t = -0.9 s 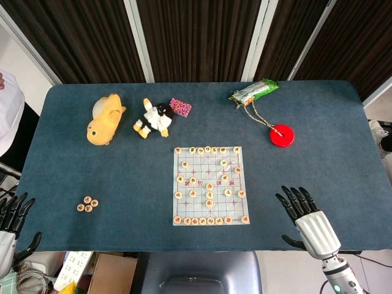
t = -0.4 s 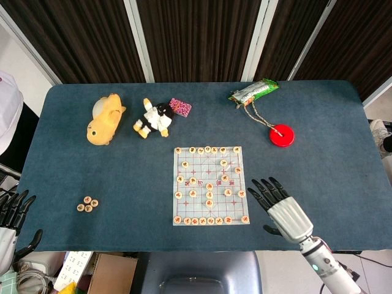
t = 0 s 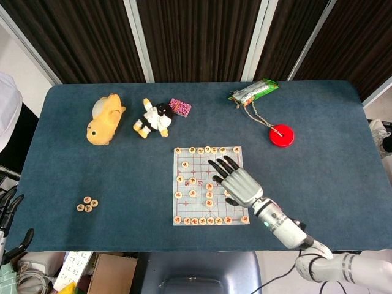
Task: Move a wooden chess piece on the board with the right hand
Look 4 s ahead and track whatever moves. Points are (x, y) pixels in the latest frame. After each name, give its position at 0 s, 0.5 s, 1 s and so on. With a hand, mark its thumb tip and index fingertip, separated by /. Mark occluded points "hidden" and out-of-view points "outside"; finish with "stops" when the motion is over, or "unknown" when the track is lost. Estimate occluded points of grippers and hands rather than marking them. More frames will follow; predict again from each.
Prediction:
round wooden chess piece: (209, 195) (209, 195) (209, 195) hidden hidden hidden hidden (225, 203) (225, 203)
right robot hand: (227, 200)/(213, 178) (215, 198)/(203, 182) (212, 197)/(201, 186) (209, 197)/(199, 187) (209, 196)/(199, 187) (212, 197)/(202, 187) (223, 202)/(213, 193) (227, 204)/(217, 194) (233, 202)/(220, 184)

